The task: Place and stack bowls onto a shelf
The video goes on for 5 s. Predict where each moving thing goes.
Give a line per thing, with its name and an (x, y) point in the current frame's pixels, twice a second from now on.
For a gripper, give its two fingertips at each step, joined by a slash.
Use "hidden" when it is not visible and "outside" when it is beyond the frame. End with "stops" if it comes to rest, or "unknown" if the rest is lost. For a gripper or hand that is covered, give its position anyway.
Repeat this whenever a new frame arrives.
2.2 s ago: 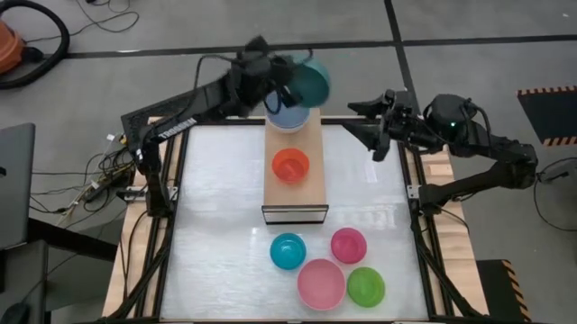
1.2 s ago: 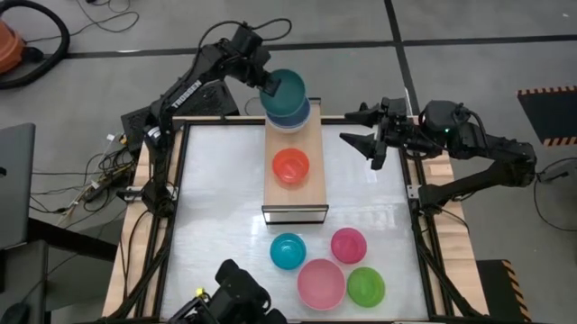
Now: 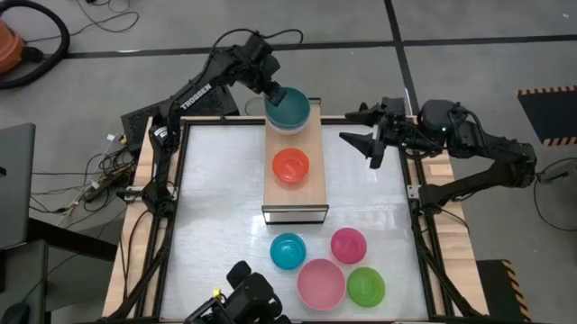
robot's left gripper: (275, 89)/(279, 93) (273, 75)/(277, 80) (284, 94)/(284, 94) (280, 101)/(280, 101) (271, 103)/(271, 103) (269, 100)/(269, 100) (255, 88)/(255, 88) (254, 91)/(254, 91) (255, 91)/(255, 91) (269, 133)/(269, 135) (271, 184)/(270, 193)
robot's right gripper: (340, 132)/(345, 115) (340, 134)/(345, 116) (340, 136)/(345, 118) (340, 132)/(347, 114) (340, 132)/(347, 114) (340, 133)/(347, 116) (314, 111)/(318, 104) (312, 102)/(312, 102) (303, 108)/(304, 108) (321, 101)/(322, 99) (358, 161)/(359, 151)

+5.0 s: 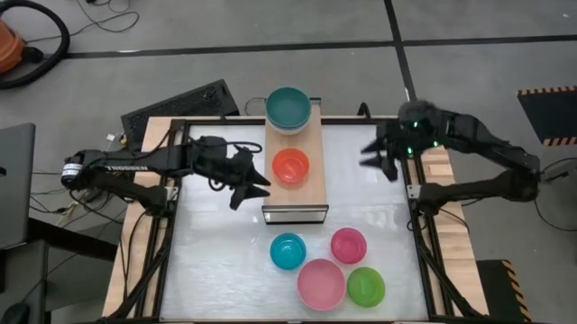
large light pink bowl: (321, 284) (321, 284) (321, 284) (321, 284) (322, 282) (326, 282) (319, 204) (305, 161) (290, 132) (286, 126) (284, 129)
robot's left gripper: (271, 184)/(270, 193) (269, 200)/(268, 207) (264, 219)/(260, 228) (262, 226)/(258, 236) (261, 226)/(258, 236) (263, 224)/(260, 234) (274, 210)/(268, 219) (268, 146)/(274, 156) (260, 128)/(268, 138) (264, 125)/(272, 133) (267, 123)/(267, 123)
robot's right gripper: (358, 161)/(359, 151) (349, 211)/(349, 199) (329, 250)/(330, 237) (325, 267)/(327, 254) (326, 265)/(328, 258) (329, 262)/(329, 262) (330, 183)/(330, 182) (338, 121)/(338, 121) (313, 111)/(314, 111) (308, 113)/(308, 113) (305, 115)/(309, 113)

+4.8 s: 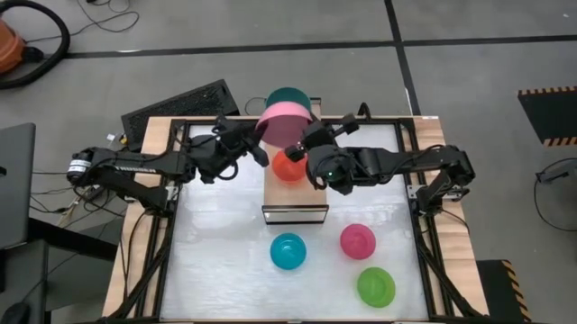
large light pink bowl: (285, 125) (283, 134) (285, 135) (285, 132) (285, 120) (295, 123) (306, 132) (311, 129) (307, 118) (302, 107) (293, 96)
robot's left gripper: (268, 124)/(270, 126) (271, 128)/(271, 128) (275, 128)/(275, 128) (272, 120)/(272, 120) (272, 113)/(272, 113) (284, 115)/(284, 116) (301, 115)/(301, 115) (305, 108)/(305, 108) (312, 111)/(312, 111) (298, 95)/(298, 95) (262, 66)/(262, 66)
robot's right gripper: (309, 114)/(310, 113) (295, 121)/(306, 113) (289, 132)/(299, 117) (283, 135)/(293, 119) (279, 118)/(289, 109) (285, 128)/(297, 118) (302, 141)/(310, 125) (308, 137)/(312, 119) (298, 153)/(295, 136) (307, 157)/(309, 140) (334, 127)/(352, 110)

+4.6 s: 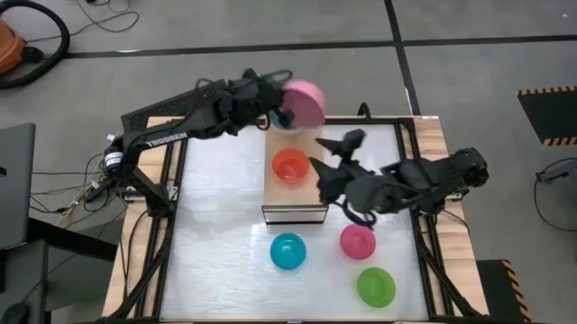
large light pink bowl: (301, 104) (291, 93) (283, 86) (286, 95) (285, 98) (288, 102) stops
robot's left gripper: (289, 85)/(289, 85) (255, 66)/(256, 66) (270, 81)/(270, 81) (270, 86)/(270, 86) (269, 89)/(269, 89) (272, 91)/(274, 91) (272, 79)/(279, 83) (283, 93)/(282, 97) (220, 163)/(217, 172) (241, 220)/(239, 229) (252, 228)/(251, 236)
robot's right gripper: (311, 156)/(318, 137) (352, 116)/(371, 100) (385, 114)/(399, 104) (375, 123)/(390, 110) (374, 124)/(388, 111) (374, 124)/(388, 111) (373, 126)/(387, 112) (361, 158)/(371, 143) (366, 216)/(376, 204) (368, 230)/(378, 220) (364, 236)/(373, 228)

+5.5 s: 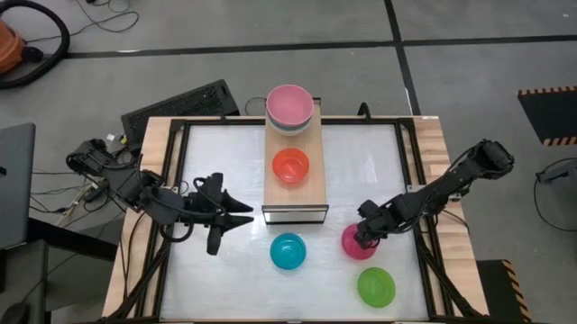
small magenta bowl: (359, 242) (353, 245) (332, 205) (312, 165) (297, 131) (303, 125) (304, 122) (302, 123) (302, 130) (305, 140) (289, 139)
robot's left gripper: (254, 210)/(254, 218) (253, 187)/(255, 194) (252, 150)/(256, 155) (263, 134)/(270, 140) (269, 127)/(276, 135) (280, 124)/(287, 132) (283, 119)/(290, 126) (285, 120)/(285, 120) (287, 121)/(287, 121) (294, 128)/(294, 128) (278, 121)/(278, 121)
robot's right gripper: (368, 235)/(369, 234) (361, 236)/(361, 236) (348, 172)/(348, 172) (319, 122)/(320, 122) (312, 121)/(312, 121) (323, 114)/(324, 113) (323, 112)/(323, 112) (317, 115)/(321, 112) (310, 118)/(321, 111) (303, 133)/(315, 115) (323, 150)/(329, 129)

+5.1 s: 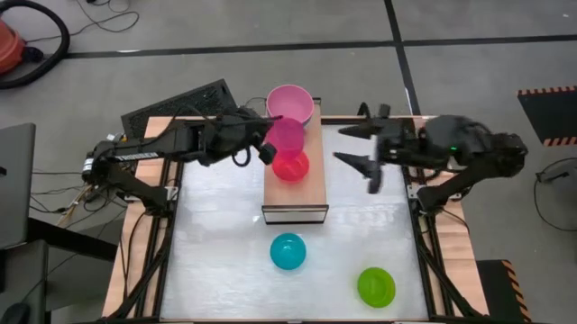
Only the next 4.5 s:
small magenta bowl: (285, 139) (286, 153) (290, 159) stops
lime green bowl: (376, 287) (376, 287) (376, 287) (376, 287) (376, 287) (376, 287) (376, 287) (376, 287) (369, 266) (362, 245)
robot's left gripper: (273, 122)/(273, 122) (270, 142)/(270, 142) (279, 151)/(279, 151) (277, 150)/(279, 151) (276, 149)/(283, 155) (273, 151)/(277, 160) (269, 168)/(270, 180) (267, 172)/(268, 184) (267, 164)/(269, 176) (257, 144)/(261, 155)
robot's right gripper: (334, 152)/(338, 130) (359, 146)/(362, 124) (355, 152)/(359, 130) (355, 155)/(359, 133) (359, 165)/(363, 146) (379, 228)/(388, 215) (381, 267)/(392, 257) (384, 285)/(394, 274) (383, 278)/(383, 278) (370, 215)/(371, 215)

